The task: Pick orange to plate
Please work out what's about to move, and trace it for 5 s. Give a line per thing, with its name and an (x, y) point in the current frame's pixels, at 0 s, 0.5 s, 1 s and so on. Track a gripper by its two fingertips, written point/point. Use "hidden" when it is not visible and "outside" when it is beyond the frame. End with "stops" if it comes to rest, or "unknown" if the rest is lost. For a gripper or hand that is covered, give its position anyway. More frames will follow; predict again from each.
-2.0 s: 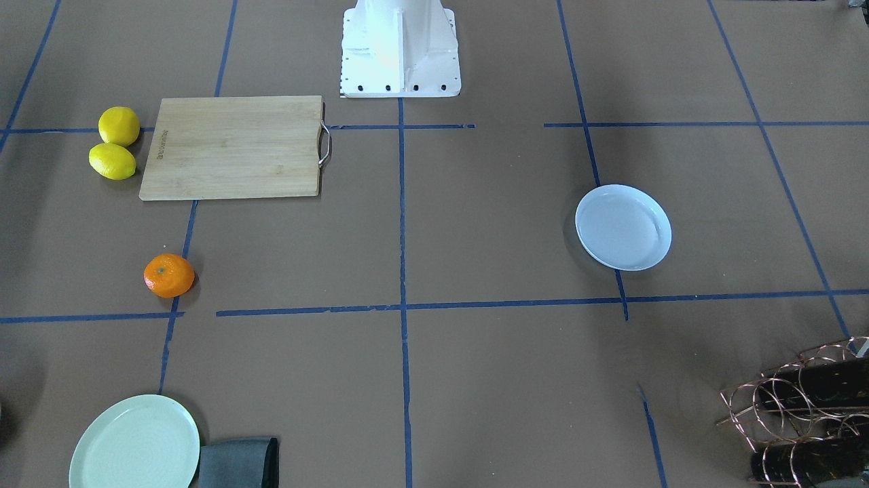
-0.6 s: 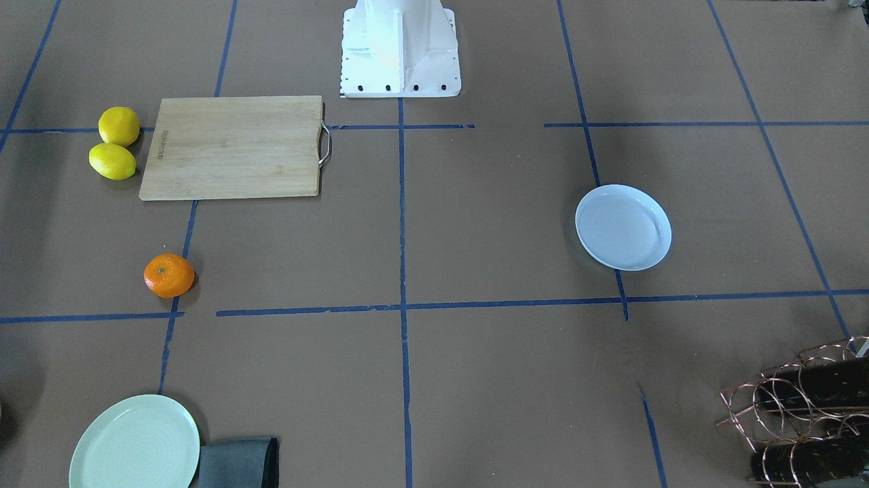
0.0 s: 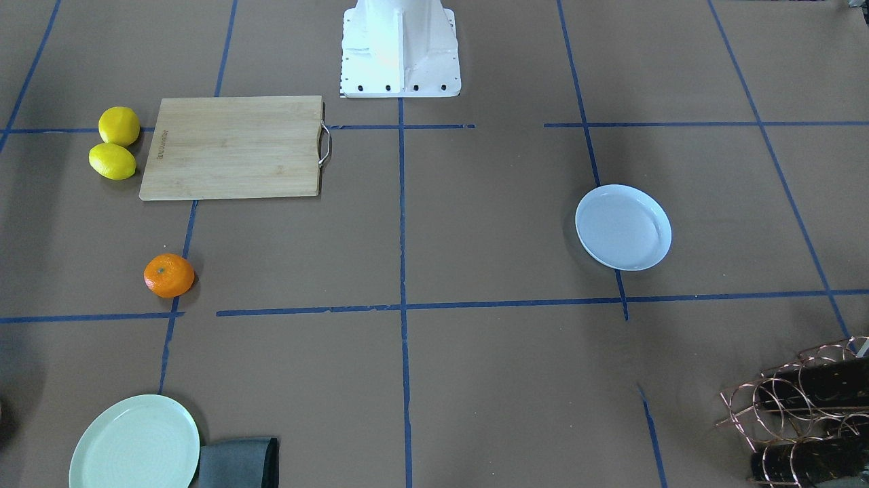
pale blue plate: (623, 228) (623, 228) (623, 228) (623, 228) (609, 230) (562, 238) (515, 247) (466, 252) (412, 245) (394, 243) (394, 243)
robot's left gripper: outside (805, 221)/(754, 204) (715, 229)/(674, 225) (686, 229)/(651, 228) (675, 230)/(651, 229) (656, 229)/(655, 229) (609, 239)/(608, 238) (504, 252)/(503, 252) (443, 241)/(442, 241) (448, 240)/(432, 238) (536, 240)/(489, 227)

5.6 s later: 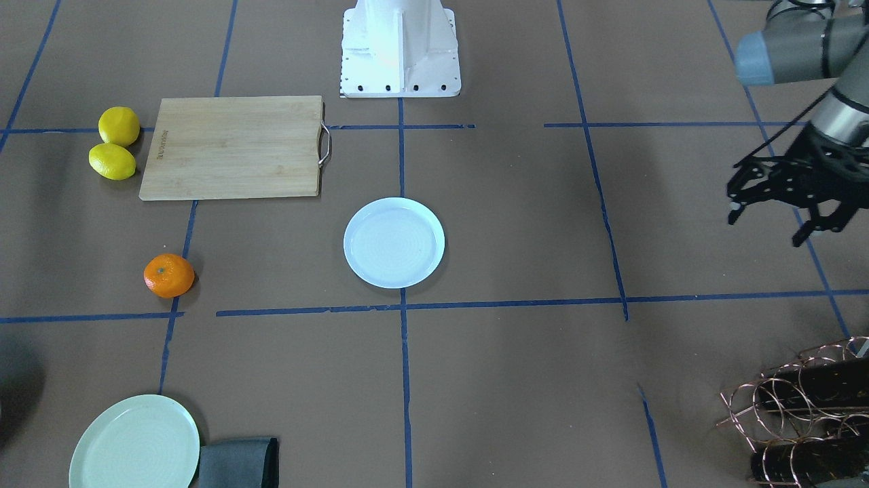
orange: (168, 275) (168, 275) (168, 275) (168, 275) (168, 275) (172, 275) (227, 274) (318, 265) (362, 256) (395, 249) (395, 249)
robot's left gripper: (793, 243)/(734, 222) outside outside stops
robot's right gripper: outside (63, 217)/outside (144, 229)/(83, 251) (186, 266)/(131, 284) (189, 273)/(136, 290) (197, 272)/(146, 288) (222, 276)/(182, 288) (344, 264)/(304, 270) (422, 251)/(384, 253) (415, 253)/(377, 255) (422, 248)/(375, 250)

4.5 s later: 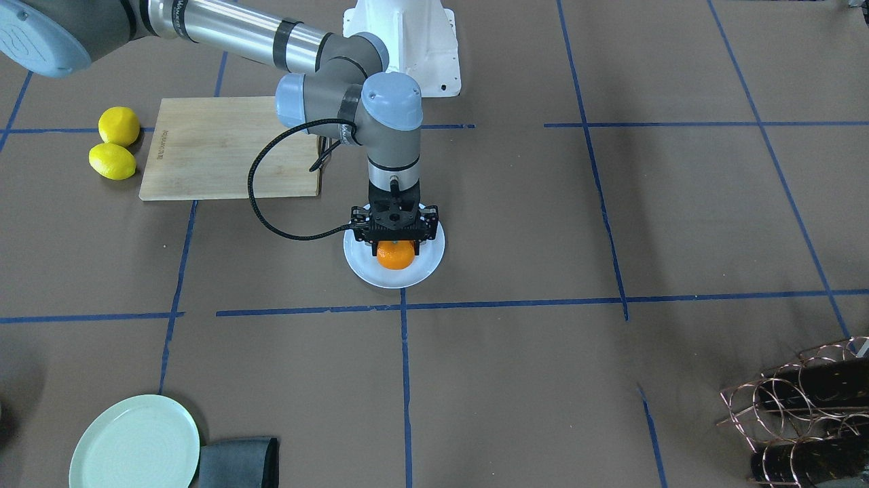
robot's right gripper: (415, 253)/(377, 255) (422, 248)/(375, 250) (392, 247)/(338, 253) (187, 281)/(118, 303) outside outside outside stops

